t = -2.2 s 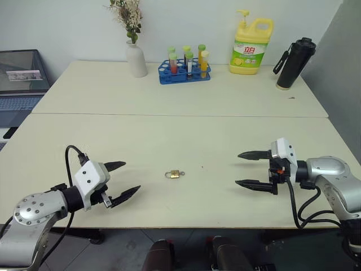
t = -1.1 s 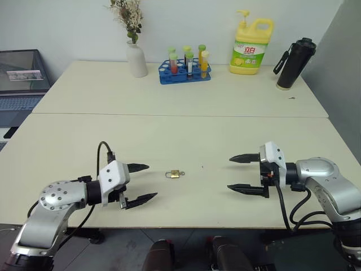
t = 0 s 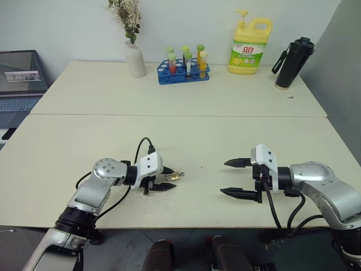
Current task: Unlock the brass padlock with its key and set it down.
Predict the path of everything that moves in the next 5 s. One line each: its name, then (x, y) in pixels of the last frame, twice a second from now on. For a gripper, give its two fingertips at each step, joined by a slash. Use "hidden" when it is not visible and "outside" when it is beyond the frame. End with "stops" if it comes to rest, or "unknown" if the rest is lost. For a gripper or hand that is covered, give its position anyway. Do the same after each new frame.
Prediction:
brass padlock: (173, 177) (184, 171) (195, 161) (197, 156) (199, 152) stops
small silver key: (182, 174) (194, 170) (206, 161) (208, 157) (209, 153) (211, 154) (212, 156) (211, 156) hidden hidden hidden
left gripper: (175, 172)/(177, 186) (187, 166)/(187, 176) (198, 155)/(198, 166) (201, 151)/(199, 161) (203, 147)/(200, 156) (204, 147)/(201, 156) stops
right gripper: (224, 164)/(220, 190) (232, 163)/(226, 188) (238, 160)/(230, 183) (226, 156)/(221, 172) (215, 152)/(211, 161) (211, 153)/(210, 157) (211, 156)/(211, 158) (209, 154)/(209, 158) (208, 148)/(205, 157) (206, 145)/(202, 157) (202, 151)/(200, 156)

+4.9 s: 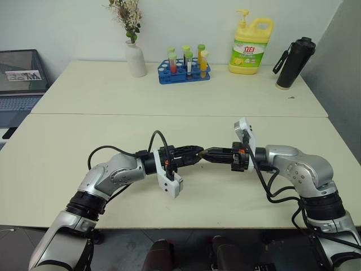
brass padlock: (200, 154) (200, 153) (202, 148) (200, 146) (199, 145) (199, 145) (201, 146) (201, 148) (201, 149) stops
left gripper: (204, 148)/(201, 158) (203, 146)/(204, 161) (195, 135)/(204, 161) (186, 137)/(186, 138) (197, 144)/(197, 147) (200, 148)/(200, 150) (200, 144)/(200, 146) (201, 139)/(201, 141) (198, 137)/(198, 140) (199, 153)/(199, 154) (199, 145)/(199, 148)
right gripper: (202, 151)/(201, 156) (202, 150)/(200, 156) (207, 145)/(205, 151) (205, 143)/(203, 150) (204, 143)/(202, 149) (204, 143)/(202, 149) (205, 144)/(203, 150) (206, 145)/(203, 152) (205, 146)/(203, 154) (205, 148)/(202, 155) (204, 149)/(201, 156)

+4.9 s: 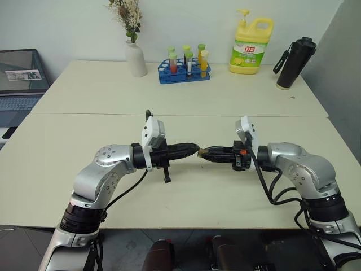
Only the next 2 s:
brass padlock: (201, 151) (202, 153) (207, 157) (208, 169) (208, 171)
left gripper: (199, 146)/(199, 148) (193, 148)/(193, 154) (176, 162)/(177, 176) (179, 161)/(180, 194) (184, 164)/(184, 196)
right gripper: (204, 149)/(201, 156) (206, 152)/(203, 158) (212, 156)/(209, 163) (213, 168)/(209, 173) (210, 172)/(206, 177)

